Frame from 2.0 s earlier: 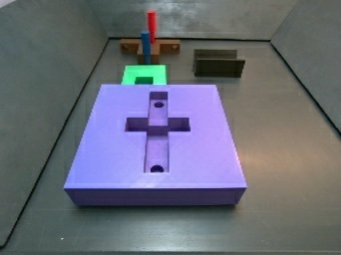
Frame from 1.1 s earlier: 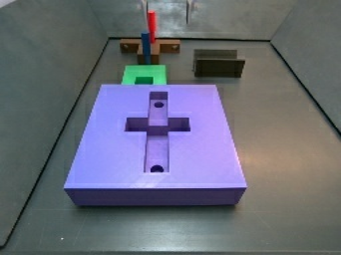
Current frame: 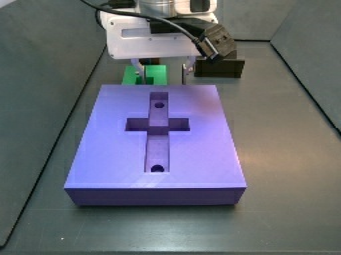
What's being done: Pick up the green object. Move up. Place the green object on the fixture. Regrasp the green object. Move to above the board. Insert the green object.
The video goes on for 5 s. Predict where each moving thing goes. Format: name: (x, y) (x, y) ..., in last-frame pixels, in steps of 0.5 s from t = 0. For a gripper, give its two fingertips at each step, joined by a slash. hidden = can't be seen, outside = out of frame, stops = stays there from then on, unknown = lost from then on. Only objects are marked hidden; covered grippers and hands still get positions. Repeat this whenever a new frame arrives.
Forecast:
green U-shaped block: (144, 81) (144, 81) (144, 81) (145, 81) (145, 81) (148, 79) (147, 60) (178, 42) (203, 41) (213, 41) (217, 45)
gripper: (183, 83)/(145, 85) (178, 91)/(142, 91) (167, 93)/(151, 93) (170, 92)/(154, 92) (169, 93)/(153, 94) (171, 91)/(155, 92) (172, 71)/(155, 72) (207, 46)/(188, 47) (230, 42)/(212, 42) (237, 43)/(220, 43) (245, 42)/(229, 43)

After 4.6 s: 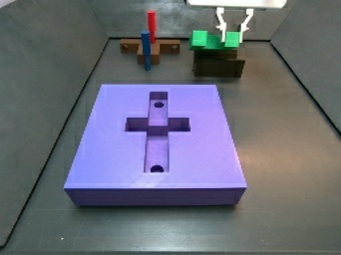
green U-shaped block: (215, 41) (218, 46) (221, 52) stops
gripper: (238, 43)/(222, 42) (246, 45)/(230, 46) (246, 50)/(230, 51) (262, 34)/(226, 35) (268, 20)/(231, 21) (272, 15)/(234, 18) (277, 12)/(237, 13) (263, 30)/(227, 32) (256, 43)/(222, 42) (251, 53)/(219, 51) (251, 54)/(219, 52)

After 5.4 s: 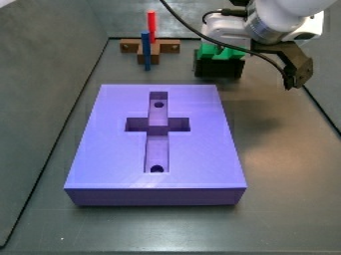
green U-shaped block: (222, 53) (220, 53) (220, 52) (218, 54) hidden hidden hidden hidden hidden (158, 2) (153, 18)
gripper: (251, 53)/(219, 51) (243, 52)/(228, 51) (241, 53)/(227, 52) (241, 53)/(226, 52) (242, 45)/(227, 45) outside outside outside outside outside outside

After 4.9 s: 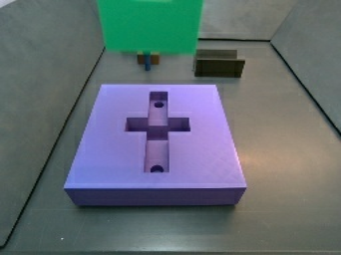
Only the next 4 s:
green U-shaped block: (150, 8) (163, 51) (167, 68) (166, 75) (169, 80) (161, 90) (156, 96) (150, 97) (152, 104)
gripper: outside (210, 35)/(178, 34) (211, 65)/(184, 64) (206, 64)/(178, 63) (210, 68)/(182, 69) (201, 79)/(174, 80) (194, 84)/(168, 86) (188, 84)/(162, 86) (189, 93)/(163, 95)

